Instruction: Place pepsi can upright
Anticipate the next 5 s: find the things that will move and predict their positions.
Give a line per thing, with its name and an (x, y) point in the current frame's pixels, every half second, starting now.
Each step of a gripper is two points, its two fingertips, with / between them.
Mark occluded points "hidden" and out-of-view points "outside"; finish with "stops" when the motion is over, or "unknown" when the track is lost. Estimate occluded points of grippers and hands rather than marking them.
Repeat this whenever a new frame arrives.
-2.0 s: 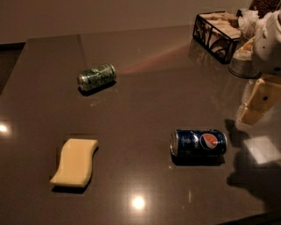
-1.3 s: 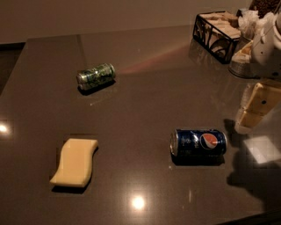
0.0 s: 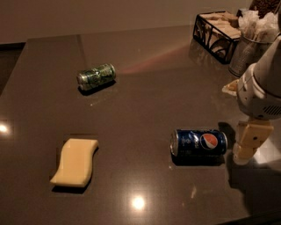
blue pepsi can: (198, 143) (198, 143) (198, 143) (198, 143) (197, 141) (195, 121) (190, 97) (188, 77) (187, 65) (183, 62) (186, 63)
robot gripper: (240, 162)/(223, 90) (237, 173)/(213, 102) (233, 181)/(206, 112) (220, 167)/(206, 123) (213, 159)/(205, 126) (213, 137)/(203, 105) (210, 110)/(195, 78) (209, 86)/(189, 59) (207, 70)/(182, 47) (204, 62)/(177, 43) (206, 61)/(180, 43)

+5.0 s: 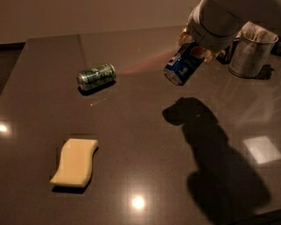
blue pepsi can: (186, 63) (190, 63) (195, 60) (191, 54) (180, 55) (172, 60) (168, 62) (169, 67) (169, 71) (169, 75) (168, 77)
robot gripper: (206, 61)/(180, 43) (210, 59)/(184, 43) (212, 53)/(187, 40) (209, 49)/(184, 34) (198, 50)/(174, 34) (188, 50)/(162, 43) (182, 48)/(156, 48) (183, 52)/(157, 54) (185, 56)/(158, 59) (185, 59)/(158, 63) (184, 61)/(156, 66)

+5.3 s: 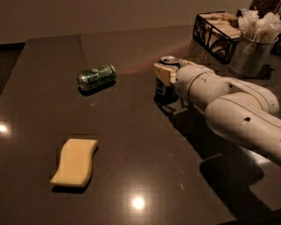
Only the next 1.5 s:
robot gripper: (183, 62)/(155, 68) (187, 62)/(150, 70) (192, 61)/(144, 73) (195, 61)/(140, 74)

